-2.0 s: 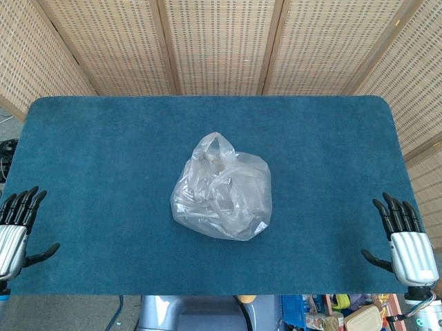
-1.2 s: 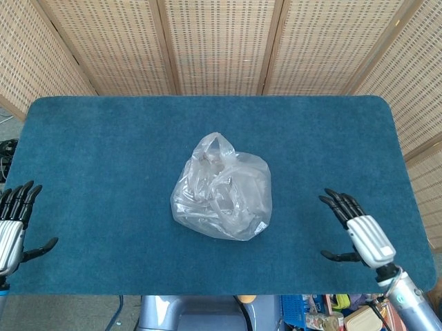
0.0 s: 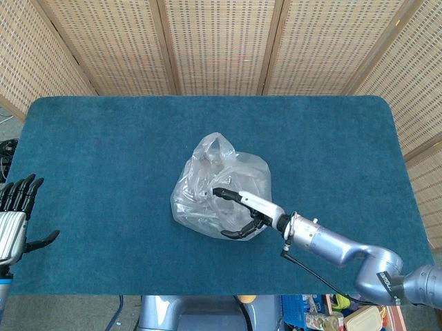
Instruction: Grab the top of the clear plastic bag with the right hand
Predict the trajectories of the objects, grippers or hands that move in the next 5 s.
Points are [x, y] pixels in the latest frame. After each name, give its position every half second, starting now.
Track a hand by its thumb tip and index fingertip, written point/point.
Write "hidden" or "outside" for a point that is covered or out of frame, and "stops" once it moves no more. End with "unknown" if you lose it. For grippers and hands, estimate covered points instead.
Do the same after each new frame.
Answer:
left robot hand: [58, 232]/[43, 179] [56, 230]/[40, 177] [55, 229]/[38, 177] [61, 218]/[46, 165] [81, 188]/[80, 137] [125, 160]/[136, 124] [178, 137]/[195, 122] [206, 136]/[222, 118] [209, 137]/[227, 111] [196, 132]/[208, 113] [186, 134]/[182, 139]
right robot hand: [222, 232]/[213, 192] [201, 223]/[190, 189] [190, 210]/[180, 185] [189, 196]/[182, 185] [205, 199]/[202, 198] [215, 198]/[211, 199] [220, 193]/[215, 195] [220, 188]/[216, 192] [225, 186]/[220, 190] [230, 182]/[226, 188] [233, 173]/[229, 178]

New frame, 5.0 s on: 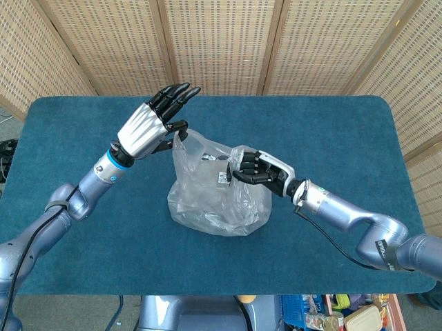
left robot hand: [186, 134]/[182, 139] [193, 132]/[208, 103] [202, 134]/[215, 97] [211, 134]/[227, 98] [215, 137]/[231, 100] [223, 133]/[239, 94] [228, 134]/[243, 95] [228, 132]/[243, 92] [224, 133]/[240, 91] [213, 139]/[231, 86] [193, 136]/[207, 82]
right robot hand: [233, 173]/[229, 178] [233, 171]/[228, 175] [227, 157]/[217, 161] [218, 158]/[212, 149] [211, 159]/[196, 146] [207, 161]/[192, 147] [205, 157]/[191, 152] [207, 160]/[191, 156] [213, 165]/[203, 172] [222, 164]/[209, 172] [225, 163]/[214, 172]

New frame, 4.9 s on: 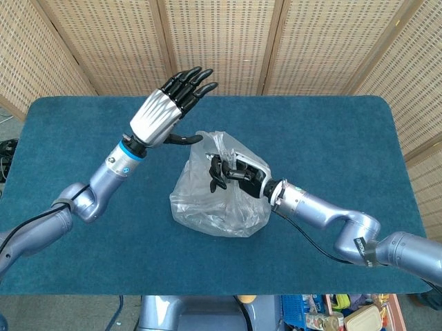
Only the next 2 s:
left robot hand: [202, 137]/[217, 84] [161, 131]/[165, 73] [109, 132]/[102, 69] [54, 168]/[31, 109] [28, 204]/[3, 148]
right robot hand: [224, 164]/[212, 173] [228, 156]/[221, 168] [232, 148]/[228, 161] [231, 147]/[227, 160] [228, 147]/[223, 160]

